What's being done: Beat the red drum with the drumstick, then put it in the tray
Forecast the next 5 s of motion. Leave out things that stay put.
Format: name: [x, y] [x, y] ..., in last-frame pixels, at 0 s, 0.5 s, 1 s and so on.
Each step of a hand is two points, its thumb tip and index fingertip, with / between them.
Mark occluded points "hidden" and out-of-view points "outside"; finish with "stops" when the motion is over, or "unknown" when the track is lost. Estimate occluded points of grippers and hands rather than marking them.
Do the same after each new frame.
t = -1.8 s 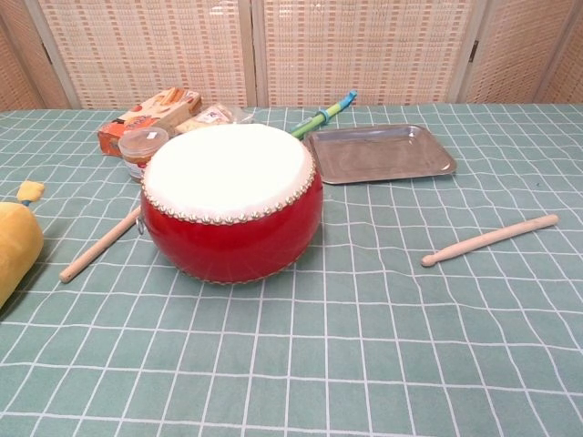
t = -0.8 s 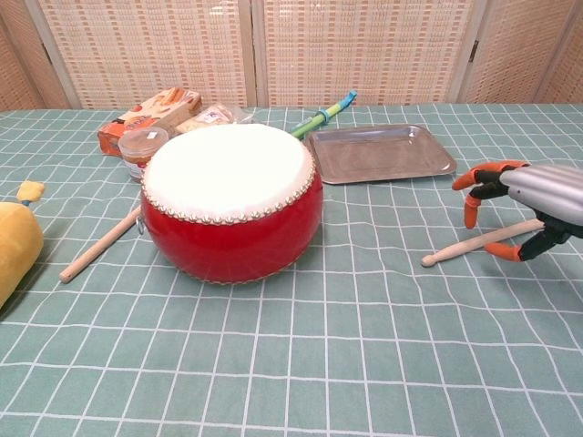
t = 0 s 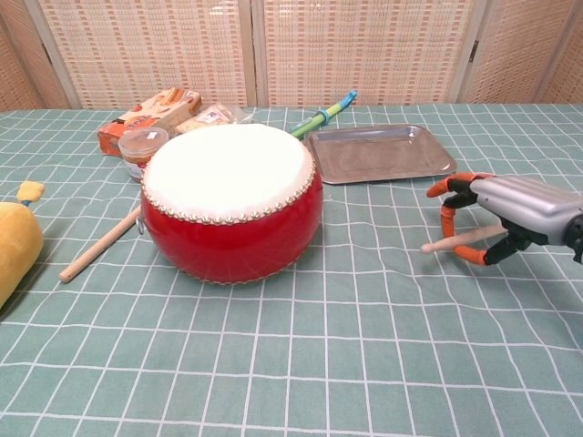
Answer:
wooden drumstick: [484, 233] [455, 171] [449, 142] [449, 159] [462, 166] [465, 171] [454, 169] [441, 166] [430, 164] [427, 162] [429, 151]
robot hand with orange fingertips: [455, 249]/[449, 238] [450, 159]/[447, 144] [459, 108]/[455, 108] [449, 120]/[445, 132] [435, 129]/[429, 139] [409, 147]/[403, 153] [391, 164]/[383, 169] [379, 167]/[375, 175] [373, 167]/[380, 187] [373, 165]/[388, 189] [377, 161]/[393, 183]

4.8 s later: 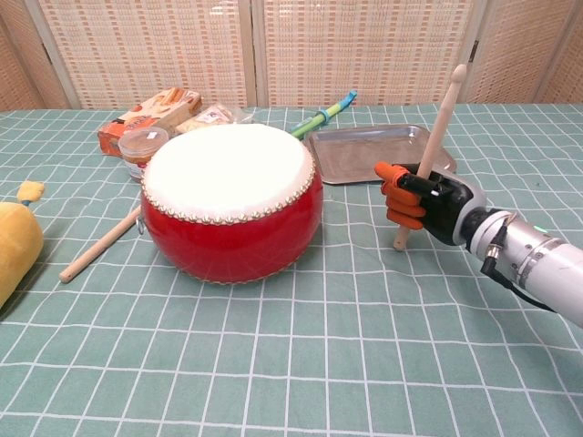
wooden drumstick: [429, 160] [430, 137] [377, 114] [321, 97] [332, 105] [322, 79] [334, 94] [334, 101] [330, 97] [315, 62] [318, 70]
robot hand with orange fingertips: [375, 168]/[393, 189] [379, 150]/[394, 174] [350, 137]/[373, 140] [319, 108]/[342, 103] [329, 116]/[350, 112] [322, 88]/[346, 86] [333, 103]/[352, 101] [332, 110]/[352, 109] [326, 106]/[347, 104] [314, 73]/[339, 70] [317, 80]/[341, 78]

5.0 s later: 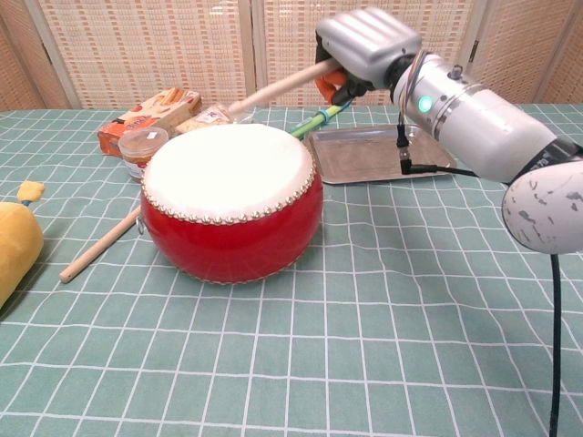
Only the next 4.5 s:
wooden drumstick: [318, 70] [334, 104] [330, 75] [359, 96] [388, 95] [382, 127] [371, 159] stops
robot hand with orange fingertips: [317, 80]/[341, 78] [332, 114]/[352, 112] [328, 85]/[351, 83] [357, 107]/[377, 104] [388, 110]/[404, 104] [390, 131]/[395, 111] [392, 133]/[384, 96] [420, 115]/[409, 74] [453, 99]/[438, 63] outside

